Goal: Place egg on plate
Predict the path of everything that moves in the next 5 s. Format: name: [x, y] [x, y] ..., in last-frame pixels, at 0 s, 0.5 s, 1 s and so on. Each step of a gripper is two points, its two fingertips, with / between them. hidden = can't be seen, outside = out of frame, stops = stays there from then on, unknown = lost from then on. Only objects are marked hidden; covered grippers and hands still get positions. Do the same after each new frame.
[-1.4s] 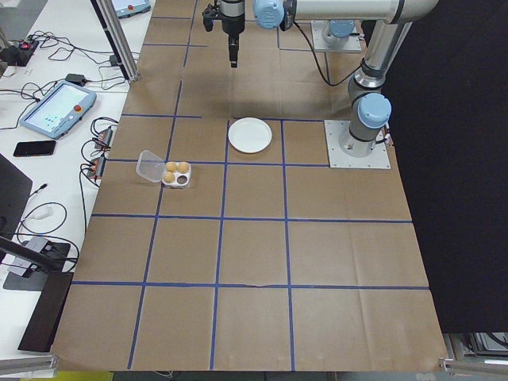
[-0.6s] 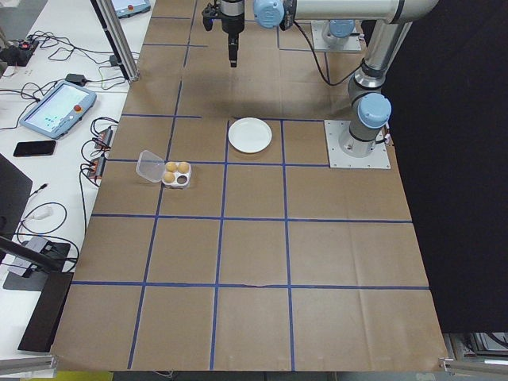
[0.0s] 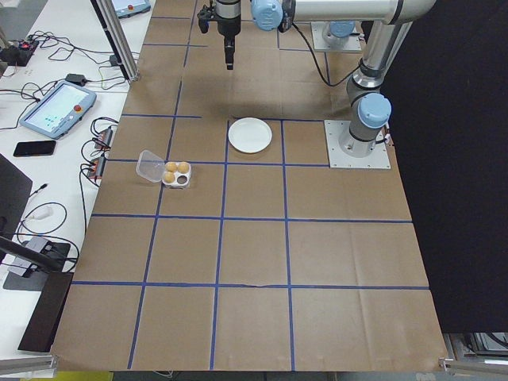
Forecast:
robot's left gripper: [228, 72]/[228, 56] [215, 93]/[215, 75] [187, 125]/[191, 105] [170, 148]/[175, 128] [175, 162]/[180, 142] [180, 174]/[185, 155] [182, 176]/[186, 159] [181, 175]/[185, 162] [181, 175]/[185, 163] [183, 172]/[184, 166] [183, 168]/[183, 168]

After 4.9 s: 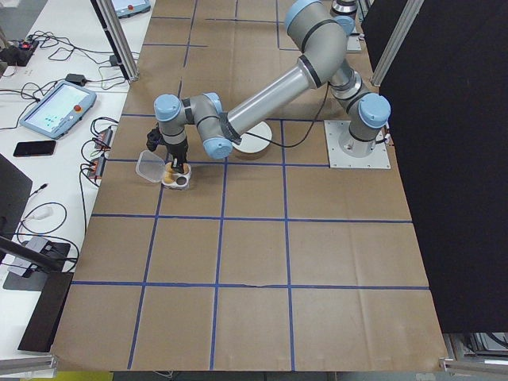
brown egg: [183, 167] [195, 149] [208, 130] [221, 114] [232, 121] [243, 129] [245, 133] [239, 133] [234, 133] stops
robot's left gripper: [183, 169]/[183, 168] [184, 161]/[184, 161] [197, 139]/[197, 139] [225, 112]/[225, 111] [246, 123]/[246, 122] [250, 135]/[249, 119] [245, 128]/[244, 112] [233, 118]/[232, 102] [206, 136]/[207, 118] [184, 152]/[189, 133] [173, 166]/[189, 150]

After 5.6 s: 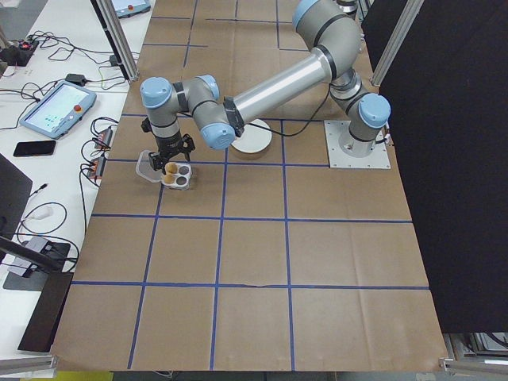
brown egg: [168, 178] [168, 178] [168, 178] [168, 178] [168, 178] [168, 178] [167, 177] [167, 170] [193, 151] [226, 129] [246, 117]
robot's left gripper: [163, 169]/[186, 159] [161, 170]/[184, 161] [160, 179]/[182, 171] [161, 180]/[183, 173] [163, 180]/[179, 175] [162, 181]/[174, 177] [164, 180]/[171, 178] [163, 172]/[170, 170] [182, 153]/[189, 151] [221, 133]/[226, 128] [248, 120]/[249, 115]

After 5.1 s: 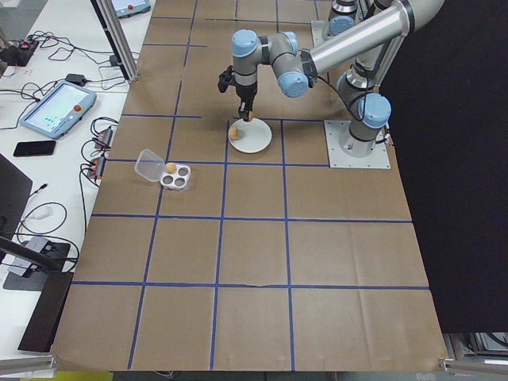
brown egg: [248, 116] [252, 123] [255, 130] [258, 134] [261, 136] [264, 139] stops
robot's left gripper: [250, 120]/[251, 115] [260, 126]/[260, 121] [256, 137]/[256, 121] [249, 134]/[250, 118] [240, 120]/[242, 103] [222, 123]/[222, 105] [180, 143]/[183, 124] [160, 166]/[166, 146] [166, 175]/[172, 156] [169, 179]/[174, 161] [170, 177]/[174, 165]

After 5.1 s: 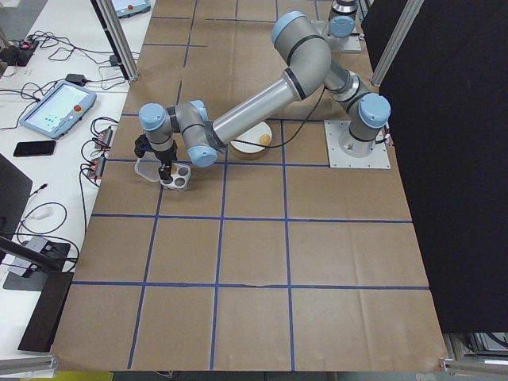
brown egg: [171, 168] [170, 169] [170, 170] [177, 157] [191, 141] [215, 135] [240, 130] [255, 127] [251, 126] [244, 124] [242, 123]
robot's left gripper: [170, 177]/[174, 165] [169, 176]/[172, 166] [170, 171]/[171, 171] [173, 162]/[174, 161] [192, 138]/[192, 138] [232, 117]/[232, 117] [255, 120]/[255, 120] [257, 134]/[254, 123] [254, 131]/[251, 116] [247, 110]/[243, 94] [243, 82]/[238, 66]

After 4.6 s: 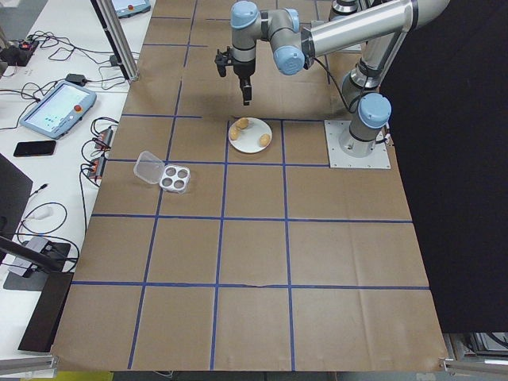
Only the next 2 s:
robot's left gripper: [246, 103]/[242, 87] [243, 76]/[238, 60] [242, 62]/[238, 47] stops

